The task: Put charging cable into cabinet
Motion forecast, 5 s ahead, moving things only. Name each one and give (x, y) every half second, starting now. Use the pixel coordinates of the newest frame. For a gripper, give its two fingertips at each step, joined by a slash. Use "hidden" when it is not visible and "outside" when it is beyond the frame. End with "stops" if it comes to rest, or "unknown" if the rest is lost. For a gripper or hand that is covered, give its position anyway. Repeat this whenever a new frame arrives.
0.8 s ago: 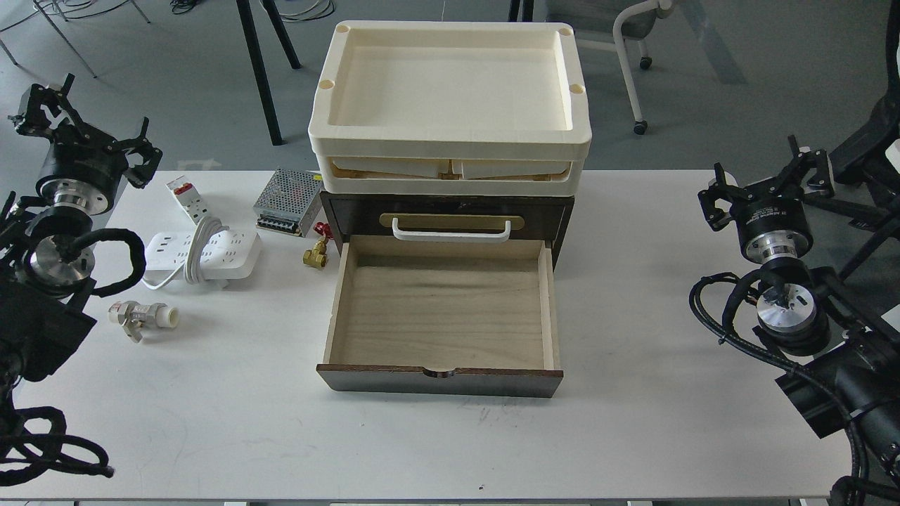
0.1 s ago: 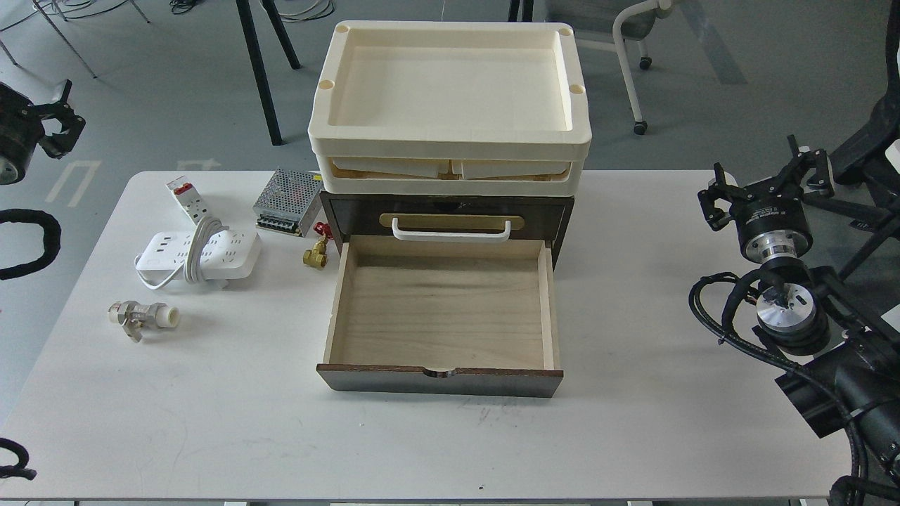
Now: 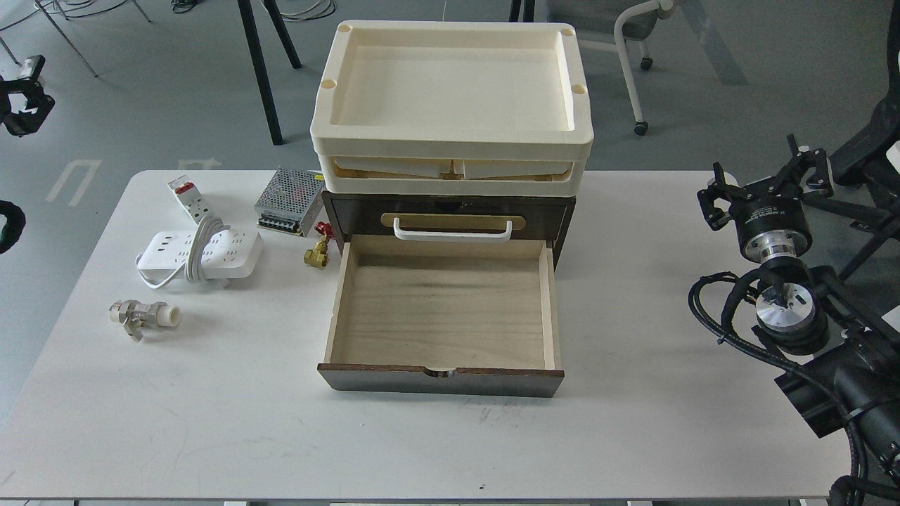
white power strip with coiled cable: (201, 254) (201, 254) (201, 254) (201, 254) (201, 254) (200, 254) (204, 247) (155, 171) (110, 51) (256, 26) (470, 151)
robot's left gripper: outside/(41, 53) (157, 4)/(145, 52) (198, 170)/(150, 163) (222, 221)/(177, 213) (222, 233)/(185, 227) (212, 239)/(199, 236) (202, 233)/(197, 232) (166, 161)/(160, 161) outside outside (479, 113)/(476, 107)

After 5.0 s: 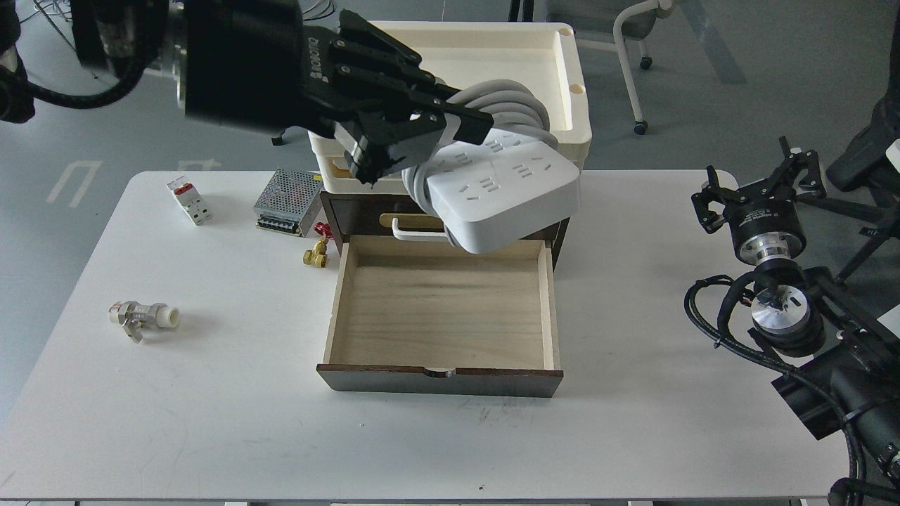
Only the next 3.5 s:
white power strip with coiled cable: (475, 169) (466, 285) (450, 318) (435, 300) (431, 308) stops
robot's left gripper: (483, 122)/(480, 116) (489, 312)/(488, 306) (457, 300)/(454, 294) (449, 277)/(444, 269) (449, 290)/(432, 262) (575, 111)/(535, 111) outside (51, 45)/(131, 84)

